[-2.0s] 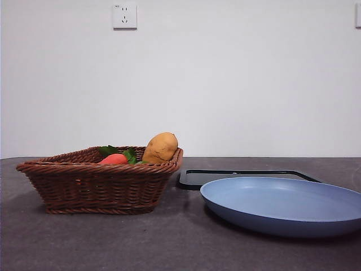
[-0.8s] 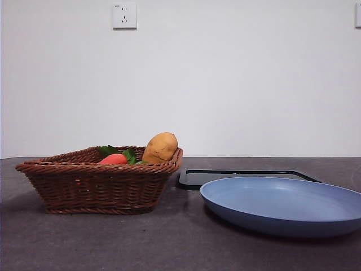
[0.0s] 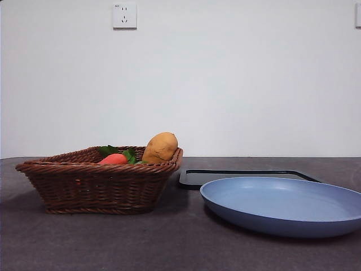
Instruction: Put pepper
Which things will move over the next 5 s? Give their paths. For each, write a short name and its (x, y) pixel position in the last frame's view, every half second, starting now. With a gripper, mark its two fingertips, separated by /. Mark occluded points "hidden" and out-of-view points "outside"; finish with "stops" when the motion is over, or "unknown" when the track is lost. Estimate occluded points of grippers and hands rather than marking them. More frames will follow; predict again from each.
blue plate: (285, 206) (285, 206) (285, 206) (285, 206) (285, 206) (281, 203) (288, 100) (293, 70) (293, 69) (293, 69) (288, 86)
green pepper: (110, 175) (110, 175) (110, 175) (110, 175) (110, 175) (110, 175) (110, 175) (110, 175) hidden (117, 165) (120, 109)
brown wicker basket: (100, 181) (100, 181) (100, 181) (100, 181) (100, 181) (100, 181) (100, 181) (100, 181) (100, 181) (112, 182) (112, 182)
left gripper: outside outside outside outside outside outside (79, 99)/(111, 86) (121, 152)/(153, 149) (113, 178)/(138, 176) (125, 168)/(138, 168) (129, 107)/(146, 112)
right gripper: outside outside (343, 67)/(360, 71) (331, 170)/(360, 176) (336, 200)/(360, 210) (338, 196)/(349, 205) (353, 92)/(359, 100) (359, 61)/(360, 70) (359, 61)/(360, 70) (359, 60)/(360, 69) (352, 78)/(357, 87)

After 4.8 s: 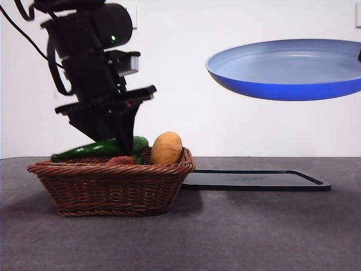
blue plate: (293, 69) (279, 113) (261, 112) (250, 110) (258, 114) (254, 147) (253, 169) stops
green pepper: (103, 150) (151, 43) (201, 76) (248, 103) (273, 110) (265, 145) (261, 168) stops
left gripper: (115, 150)/(130, 155) (154, 36)/(175, 40) (200, 71)/(224, 68) (236, 98)/(262, 89) outside outside outside outside outside outside outside
right gripper: (359, 60)/(360, 69) (341, 108)/(350, 116) (321, 108)/(331, 113) (309, 107)/(319, 110) (314, 109)/(321, 112) (300, 144)/(304, 148) (296, 168)/(305, 173) (294, 170)/(307, 176) outside outside outside

